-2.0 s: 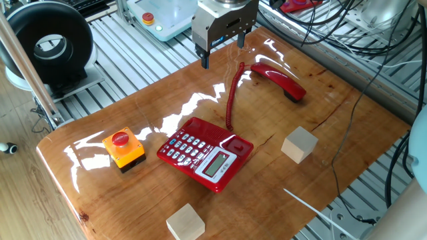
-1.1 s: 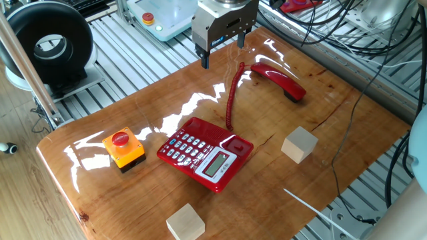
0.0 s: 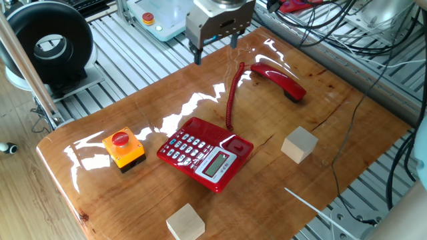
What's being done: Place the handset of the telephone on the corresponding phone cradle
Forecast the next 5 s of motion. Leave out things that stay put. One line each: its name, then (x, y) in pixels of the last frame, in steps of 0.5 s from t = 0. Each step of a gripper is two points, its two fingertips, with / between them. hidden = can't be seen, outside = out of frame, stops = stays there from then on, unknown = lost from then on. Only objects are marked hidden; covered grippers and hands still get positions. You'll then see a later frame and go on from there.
gripper: (201, 59)/(227, 48) (208, 54)/(212, 52) (213, 60)/(216, 59) (222, 65)/(225, 63) (222, 66)/(225, 64) (220, 66)/(224, 64) (221, 64)/(224, 63) (221, 62)/(225, 60) (220, 35)/(223, 34) (252, 8)/(254, 6) (270, 6)/(272, 5)

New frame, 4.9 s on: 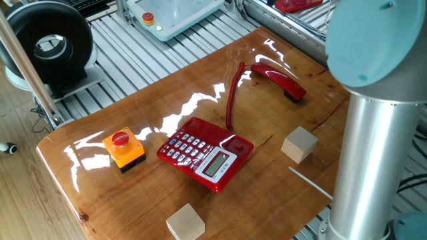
gripper: (268, 6)/(270, 4) (263, 8)/(265, 6) (260, 10)/(262, 8) (260, 9)/(263, 8) outside outside (235, 16)/(238, 15) (233, 39)/(236, 37) (236, 43)/(238, 42) (241, 42)/(243, 40) (234, 39)/(237, 38)

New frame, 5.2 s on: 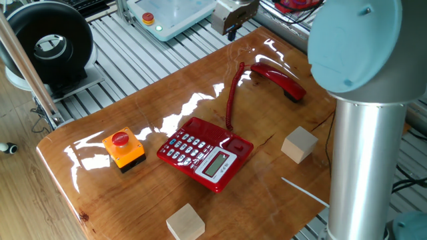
gripper: (229, 39)/(232, 38) (222, 47)/(224, 45) (231, 55)/(239, 49) (248, 65)/(265, 52) (253, 62)/(273, 53) (248, 60)/(275, 50) (247, 64)/(269, 57) (247, 67)/(268, 58) (253, 67)/(269, 59) (254, 66)/(262, 63) (255, 67)/(262, 64)

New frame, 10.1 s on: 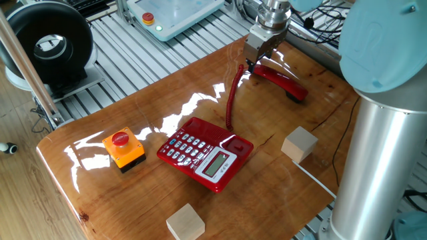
gripper: (250, 70)/(267, 58) (253, 74)/(271, 62) (263, 79)/(279, 64) (268, 80)/(282, 65) (269, 80)/(282, 70) (268, 83)/(282, 73) (268, 82)/(281, 72) (266, 81)/(279, 72) (259, 79)/(276, 67) stops

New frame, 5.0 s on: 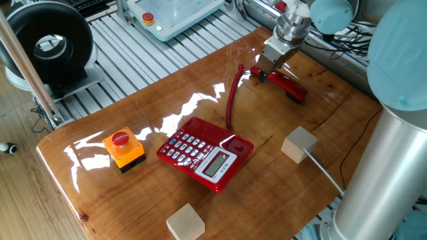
gripper: (260, 80)/(277, 67) (263, 78)/(276, 69) (263, 79)/(280, 66) (271, 84)/(286, 70) (274, 85)/(288, 72) (273, 84)/(286, 75) (270, 85)/(284, 76) (273, 86)/(285, 77) (277, 89)/(288, 78) stops

